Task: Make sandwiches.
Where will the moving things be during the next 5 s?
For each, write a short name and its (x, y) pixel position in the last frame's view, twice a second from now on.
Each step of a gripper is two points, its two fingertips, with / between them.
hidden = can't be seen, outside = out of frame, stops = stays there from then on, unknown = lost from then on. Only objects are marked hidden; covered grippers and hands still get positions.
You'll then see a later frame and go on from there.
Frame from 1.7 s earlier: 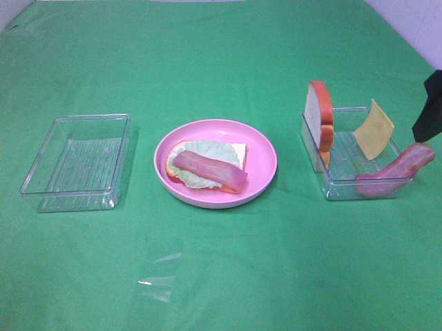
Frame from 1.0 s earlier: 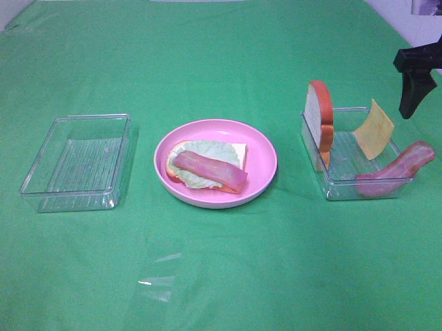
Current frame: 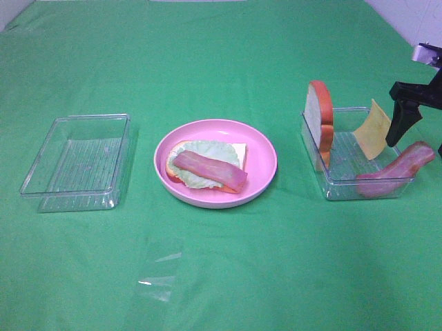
bacon strip: (399, 172) (399, 172) (398, 172) (393, 172) (400, 159) (415, 116) (340, 88) (250, 96) (196, 134) (194, 150) (206, 153)
black robot gripper: (390, 147)/(441, 160) (388, 158)/(434, 169) (398, 160)/(430, 161) (406, 160)/(421, 158) (411, 142)/(420, 140) (428, 91)/(436, 88) (348, 67)/(355, 63) (251, 79)/(259, 74) (199, 120)/(207, 116) (202, 138)/(209, 134) (215, 138)/(222, 135)

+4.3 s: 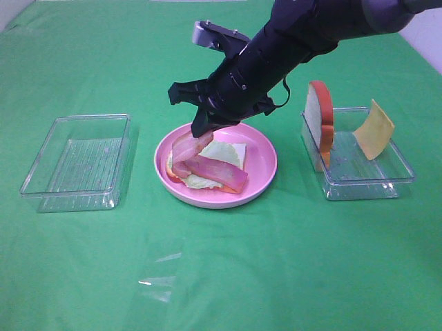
bacon strip: (189, 149) (200, 152) (212, 154) (220, 156) stops
yellow cheese slice: (374, 130) (374, 130) (374, 130) (374, 130) (374, 130) (374, 130) (374, 130) (374, 130) (374, 130) (374, 130) (376, 111)
black robot gripper: (195, 137)/(203, 133) (209, 138)/(216, 134) (222, 139)/(229, 135) (224, 135)/(240, 128) (203, 120)/(245, 103) (247, 98)/(297, 82) (315, 72)/(367, 63) (383, 46)/(437, 44) (365, 108)/(420, 107) (363, 125)/(406, 124) (371, 108)/(401, 107)

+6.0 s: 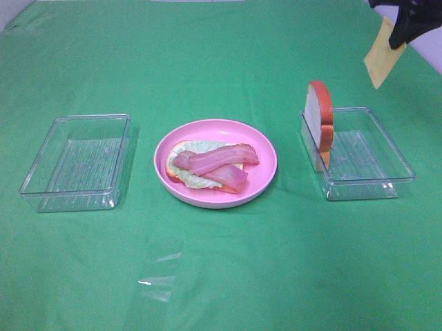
yellow cheese slice: (384, 53) (310, 72) (236, 92) (192, 123) (203, 150) (205, 151) (209, 152) stops
black robot gripper: (394, 49)/(400, 46) (319, 69)/(325, 65) (244, 88)/(250, 84) (199, 118)/(205, 114) (213, 145)/(218, 141) (214, 141)/(225, 135) (202, 122)/(241, 108) (229, 72)/(283, 53) (281, 44)/(339, 28) (304, 62)/(362, 50) (295, 109)/(349, 99)

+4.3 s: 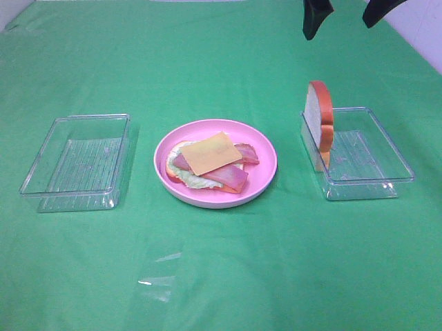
white bread slice: (318, 124) (318, 124) (319, 124) (321, 126) (323, 117) (330, 65) (288, 68) (247, 71) (222, 92) (210, 113) (205, 130)
black robot gripper: (309, 40)/(368, 28) (299, 87)/(355, 76) (293, 128)/(342, 118) (312, 124)/(333, 114) (314, 114)/(335, 104) (322, 60)/(345, 48) (280, 62)/(305, 51) (239, 64)/(265, 54) (215, 84)/(240, 75) (203, 105)/(228, 97) (199, 122)/(223, 115)

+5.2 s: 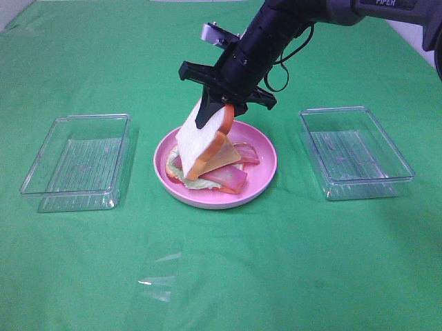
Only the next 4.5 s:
white bread slice: (204, 137) (215, 139) (224, 143) (227, 147) stops
black robot gripper: (199, 128)/(222, 122) (201, 132)/(246, 127) (224, 97)/(279, 89) (258, 82)/(317, 69) (293, 112)/(357, 94) (343, 163)/(408, 142) (396, 212)/(441, 192) outside outside outside

